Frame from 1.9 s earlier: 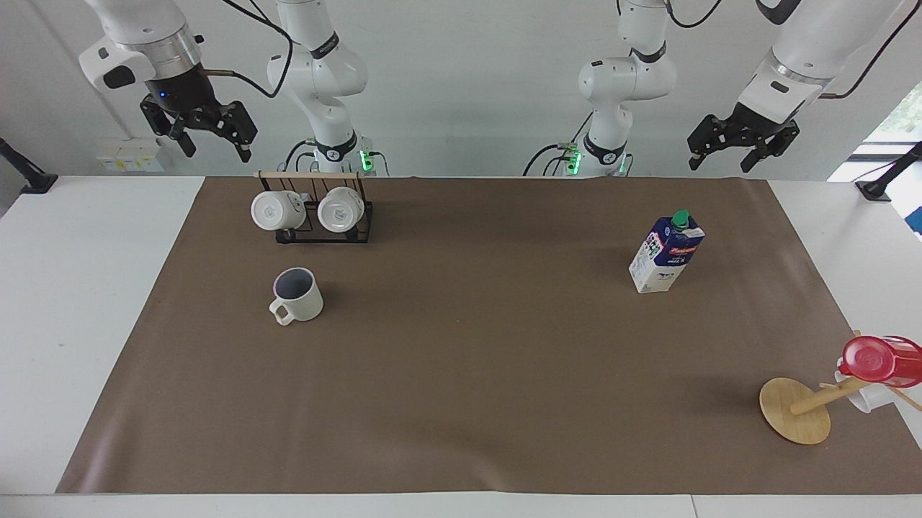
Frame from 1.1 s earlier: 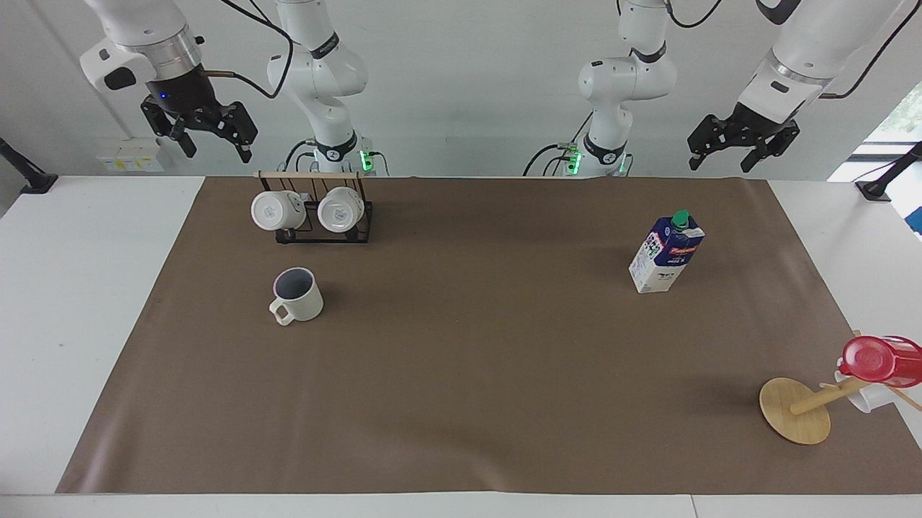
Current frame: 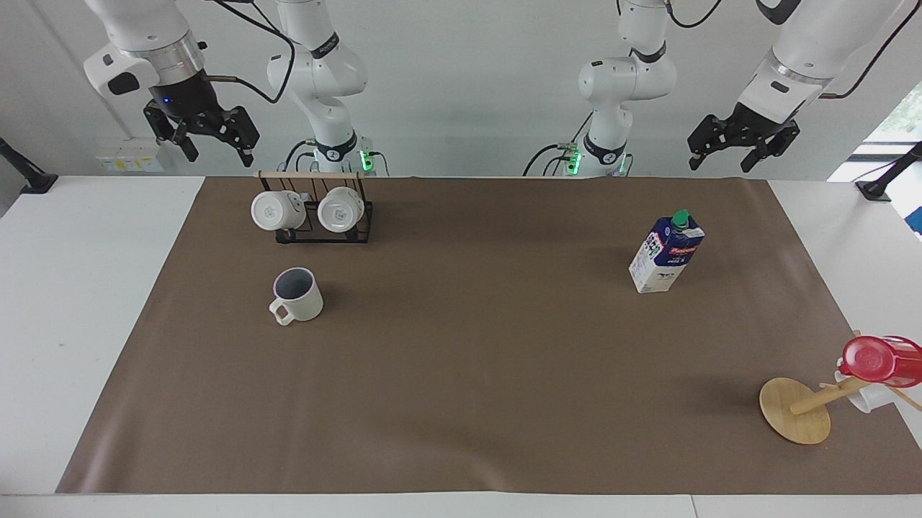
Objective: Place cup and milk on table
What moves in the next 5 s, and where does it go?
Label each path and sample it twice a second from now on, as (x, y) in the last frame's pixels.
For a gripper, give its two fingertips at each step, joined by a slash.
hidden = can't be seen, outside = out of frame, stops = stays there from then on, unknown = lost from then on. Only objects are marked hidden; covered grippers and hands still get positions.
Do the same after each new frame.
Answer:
white mug with dark interior: (297, 295) (297, 295) (297, 295) (297, 295) (297, 295) (297, 295) (296, 297) (293, 299) (328, 290) (382, 277) (428, 276)
robot's left gripper: (696, 167)/(744, 168) (696, 167)/(744, 168) (696, 167)/(744, 168) (696, 167)/(744, 168) (696, 167)/(744, 168) (691, 170)/(739, 171) (677, 193)/(722, 193) (668, 214)/(711, 214) (660, 222)/(700, 222) stops
robot's right gripper: (196, 157)/(247, 163) (211, 178)/(262, 182) (249, 235)/(298, 236) (275, 273)/(319, 273) (288, 288)/(329, 287) (293, 292)/(331, 291) (310, 294)/(317, 294) (310, 296)/(312, 296) (345, 287)/(347, 287) (398, 274)/(400, 275) (449, 274)/(451, 274)

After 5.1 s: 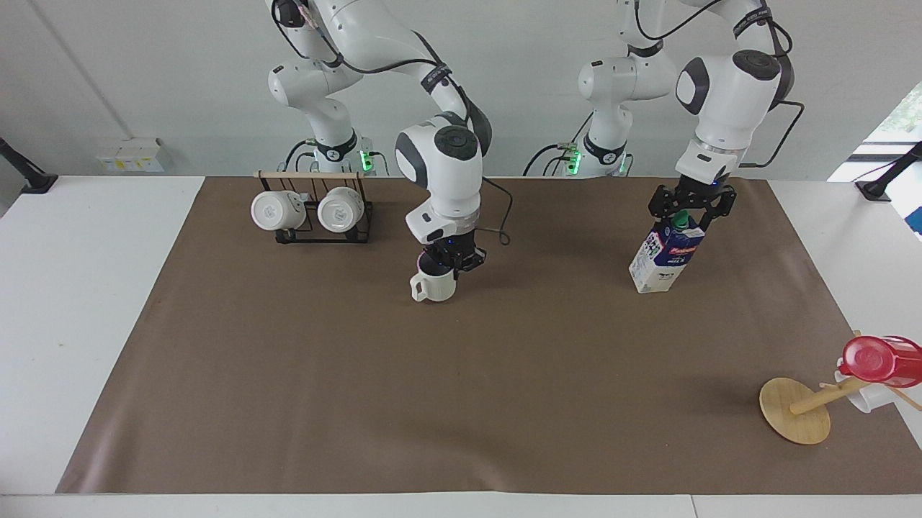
blue and white milk carton: (666, 253) (666, 253) (666, 253) (667, 253) (666, 251) (648, 243) (615, 238) (576, 245) (525, 254) (510, 267) (509, 269)
robot's left gripper: (660, 230)/(702, 230) (662, 233)/(700, 232) (664, 235)/(695, 235) (666, 235)/(693, 235) (669, 232)/(696, 232) (651, 220)/(679, 219) (613, 214)/(640, 212) (575, 221)/(601, 219) (516, 234)/(541, 232) (502, 245)/(528, 242) (501, 249)/(527, 245)
robot's right gripper: (453, 277)/(455, 277) (460, 282)/(462, 282) (460, 285)/(461, 285) (455, 285)/(465, 287) (442, 279)/(480, 288) (420, 272)/(462, 278) (360, 249)/(406, 254) (284, 223)/(332, 228) (238, 191)/(286, 196) (202, 152)/(253, 158) (199, 153)/(250, 158)

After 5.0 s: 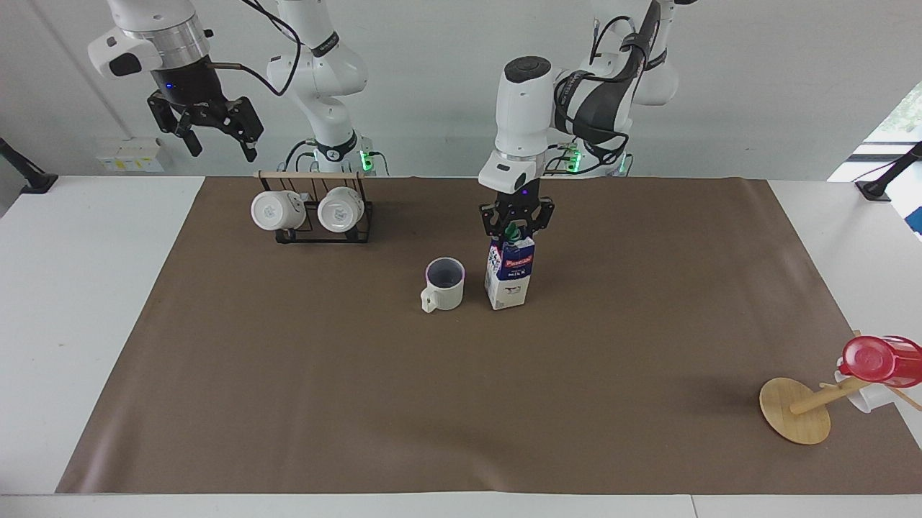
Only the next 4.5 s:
robot's left gripper: (501, 249)/(527, 245) (497, 248)/(528, 244) (495, 242)/(537, 236) (518, 214)/(562, 206) (608, 195)/(658, 192) (665, 188)/(715, 182) (692, 181)/(739, 177) (685, 179)/(731, 177) stops

